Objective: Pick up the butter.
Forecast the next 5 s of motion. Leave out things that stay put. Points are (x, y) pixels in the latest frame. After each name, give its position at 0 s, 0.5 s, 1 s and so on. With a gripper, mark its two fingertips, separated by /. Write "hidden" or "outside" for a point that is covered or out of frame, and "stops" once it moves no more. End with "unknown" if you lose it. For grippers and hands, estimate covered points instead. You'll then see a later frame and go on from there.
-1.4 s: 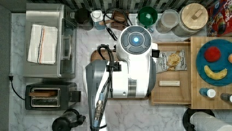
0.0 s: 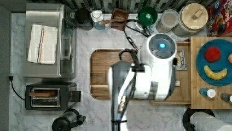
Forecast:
gripper: (143, 68)/(140, 65) (169, 71)/(168, 68) (181, 82)/(180, 79) (179, 86)/(178, 75) (178, 89)/(176, 73) (177, 90)/(175, 74) (174, 88)/(173, 73) (174, 93)/(173, 79) (175, 91)/(174, 84) (175, 89)/(175, 86) (176, 88)/(176, 85)

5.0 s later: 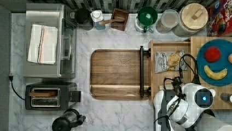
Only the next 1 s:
gripper: (176, 88)/(176, 85) (179, 91)/(178, 88) (185, 89)/(184, 86)

